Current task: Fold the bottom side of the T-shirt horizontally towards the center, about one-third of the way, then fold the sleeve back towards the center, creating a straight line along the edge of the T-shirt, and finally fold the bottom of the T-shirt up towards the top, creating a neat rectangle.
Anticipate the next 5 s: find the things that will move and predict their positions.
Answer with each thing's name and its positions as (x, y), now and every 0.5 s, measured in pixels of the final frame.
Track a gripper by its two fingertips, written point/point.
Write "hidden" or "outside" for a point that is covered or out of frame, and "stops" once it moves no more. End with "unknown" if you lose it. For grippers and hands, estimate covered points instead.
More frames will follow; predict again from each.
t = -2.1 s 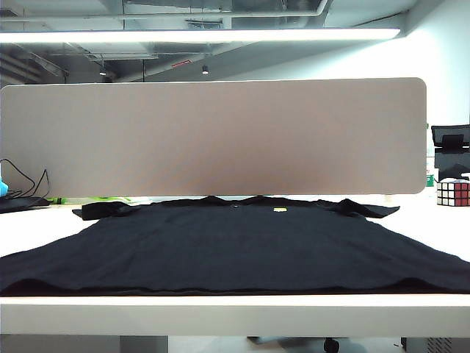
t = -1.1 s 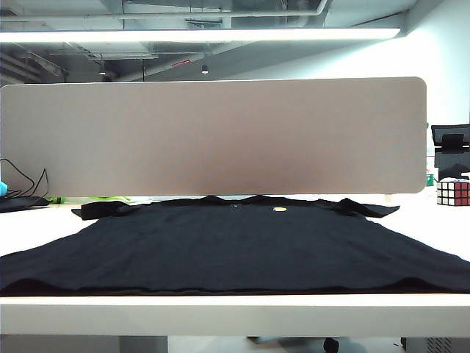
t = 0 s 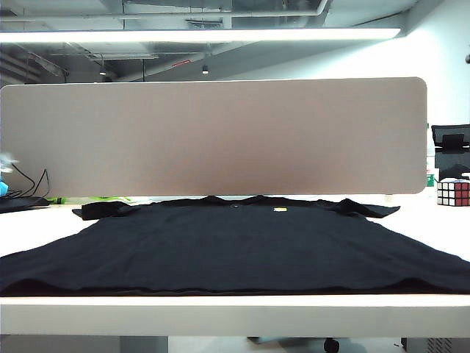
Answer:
robot's left gripper: outside/(2, 180) (13, 209)/(16, 205) outside outside outside outside outside outside/(3, 258) outside outside outside
robot's right gripper: outside outside outside outside outside outside outside (461, 239)/outside outside outside outside

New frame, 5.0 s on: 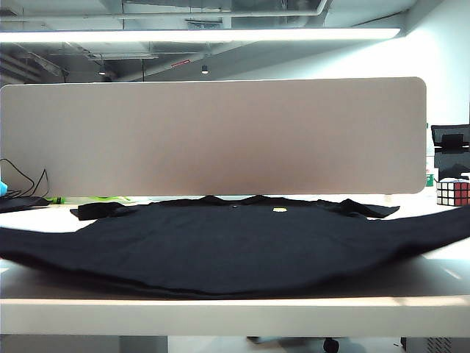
black polo T-shirt: (234, 246) (218, 243) (233, 221) (230, 203) (229, 219) (231, 227) stops
robot's left gripper: outside outside outside (38, 123)/(41, 119) (79, 175)/(82, 172) (92, 200)/(95, 197) (85, 190)/(102, 175) (22, 203)/(41, 186) (22, 205)/(42, 188) (34, 219)/(55, 201) (43, 223)/(62, 205)
robot's right gripper: outside outside outside (415, 95)/(417, 98) (382, 157)/(384, 159) (381, 177)/(383, 179) (366, 151)/(394, 171) (419, 164)/(448, 185) (407, 186)/(434, 210) (413, 198)/(440, 221) (405, 201)/(432, 224)

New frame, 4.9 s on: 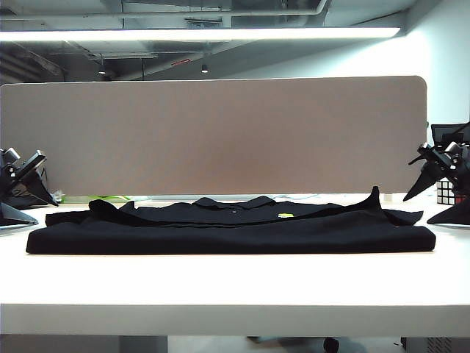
black polo T-shirt: (231, 229) (231, 229) (231, 229) (231, 229) (231, 229) (231, 229) (228, 228) (228, 226) (228, 226) (225, 226) (217, 227)
robot's left gripper: (38, 224)/(58, 206) (57, 221)/(75, 204) (68, 220)/(86, 203) (68, 220)/(87, 203) (69, 220)/(87, 203) (80, 211)/(82, 209) (64, 208)/(66, 205) (121, 165)/(123, 163) (186, 181)/(188, 180) (154, 232)/(156, 232) (137, 215)/(147, 216)
robot's right gripper: (408, 200)/(434, 223) (404, 200)/(431, 223) (403, 200)/(429, 223) (392, 201)/(416, 223) (389, 205)/(409, 222) (398, 215)/(399, 216) (405, 213)/(407, 214) (368, 172)/(369, 173) (295, 167)/(296, 168) (297, 222)/(299, 223) (276, 207)/(295, 220)

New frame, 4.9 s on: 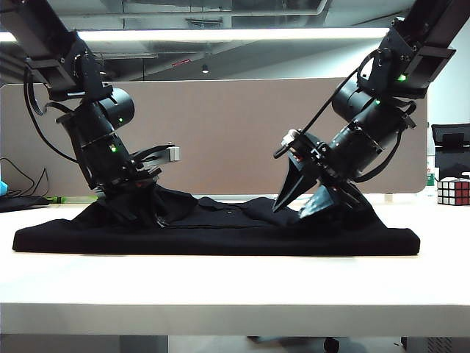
robot's left gripper: (146, 228)/(156, 228) (55, 187)/(68, 178) (4, 229)/(19, 214) outside outside/(16, 209) (3, 248)/(38, 214) (9, 249)/(44, 217) (10, 247)/(45, 215) (25, 250)/(60, 219) (43, 253)/(76, 221) (52, 251)/(63, 241)
robot's right gripper: (275, 210)/(294, 222) (321, 137)/(338, 155) (388, 140)/(409, 168) (410, 161)/(435, 202) (420, 183)/(444, 225) (412, 203)/(437, 246) (417, 216)/(440, 247) (414, 208)/(453, 246) (391, 219)/(428, 258) (382, 217)/(416, 255) (376, 228)/(389, 242)

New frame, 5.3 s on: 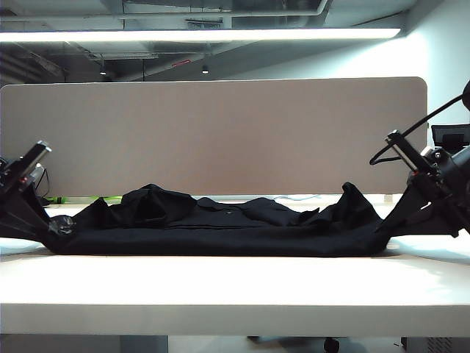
black polo T-shirt: (218, 227) (214, 195) (213, 169) (211, 193) (218, 196) (220, 208) (220, 216) stops
robot's left gripper: (58, 246)/(62, 242) outside/(3, 185) outside (44, 153)/(47, 150) (102, 153)/(104, 151) (107, 183)/(110, 181) (100, 177)/(118, 165) (101, 150)/(103, 148) (56, 119)/(58, 117) (16, 131)/(19, 130) (7, 131)/(10, 129)
robot's right gripper: (379, 233)/(381, 236) (394, 157)/(396, 160) (432, 76)/(434, 79) (382, 128)/(384, 130) (361, 155)/(363, 156) (358, 169)/(359, 170) (358, 156)/(374, 172) (368, 131)/(369, 132) (389, 89)/(390, 91) (428, 109)/(430, 111) outside

